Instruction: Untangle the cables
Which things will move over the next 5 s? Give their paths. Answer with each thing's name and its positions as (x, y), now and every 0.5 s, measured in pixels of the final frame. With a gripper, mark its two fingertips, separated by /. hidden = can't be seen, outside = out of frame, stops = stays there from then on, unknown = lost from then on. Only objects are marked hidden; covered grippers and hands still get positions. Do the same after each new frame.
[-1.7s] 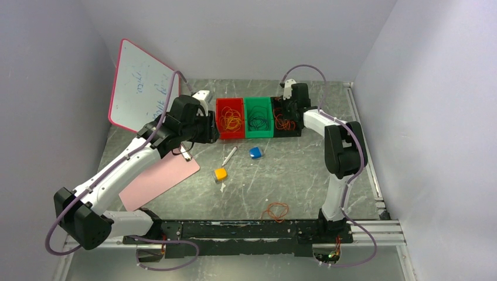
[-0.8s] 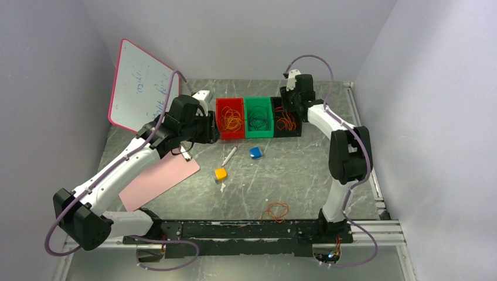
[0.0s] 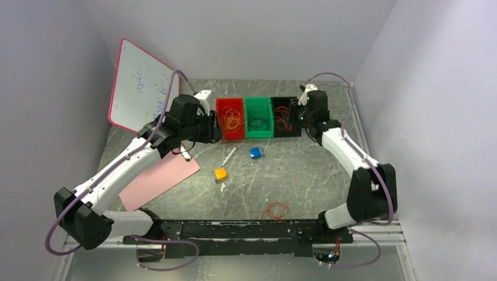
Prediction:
thin orange cable: (276, 211) (276, 211) (276, 211) (274, 205) (269, 188) (264, 171) (256, 162) (250, 161) (246, 162) (244, 158) (246, 152)
robot's left gripper: (216, 134)/(224, 135) (225, 142)/(232, 143) (227, 144)/(234, 145) (227, 144)/(233, 145) (226, 144)/(233, 145) (226, 147)/(235, 148) (230, 148)/(239, 150) (234, 153)/(241, 154) (242, 156)/(250, 158) (243, 165)/(245, 165) (240, 170)/(240, 170)
robot's right gripper: (284, 118)/(292, 119) (271, 167)/(283, 168) (278, 201)/(291, 204) (282, 208)/(291, 211) (280, 203)/(281, 203) (268, 170)/(268, 170) (263, 153)/(263, 153) (255, 153)/(255, 153) (249, 154)/(249, 154) (247, 151)/(247, 151) (252, 144)/(252, 144)

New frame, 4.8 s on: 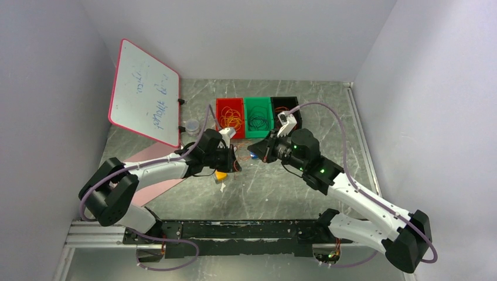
thin orange cable: (241, 154) (255, 147) (269, 141) (282, 134) (311, 130) (302, 128) (294, 124) (290, 119) (287, 113) stops
robot's left gripper: (241, 169)/(241, 169) (237, 170)/(237, 170) (231, 170)/(232, 170) (217, 165)/(224, 165) (202, 157)/(214, 156) stops
robot's right gripper: (249, 147)/(249, 147) (263, 136)/(263, 136) (295, 126)/(295, 126) (311, 121)/(311, 121) (323, 119)/(323, 119) (321, 114)/(321, 114) (305, 116)/(305, 116) (304, 96)/(304, 96) (295, 81)/(295, 81) (292, 85)/(292, 85) (296, 97)/(296, 97)

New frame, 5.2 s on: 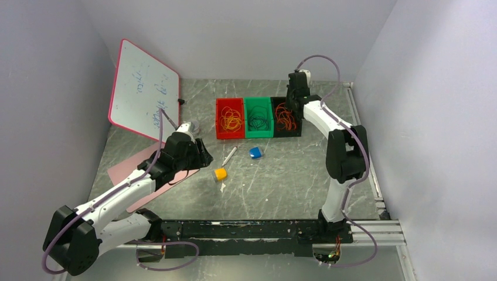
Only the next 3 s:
robot's left gripper: (202, 159)/(212, 158) (201, 159)/(212, 158) (202, 158)/(212, 156) (202, 156)/(213, 154) (191, 141)/(204, 140) (167, 141)/(188, 138) (157, 144)/(181, 140)
robot's right gripper: (291, 104)/(291, 104) (287, 112)/(287, 112) (288, 112)/(291, 112) (293, 94)/(299, 95) (296, 102)/(308, 104) (298, 130)/(319, 134) (304, 135)/(325, 141)

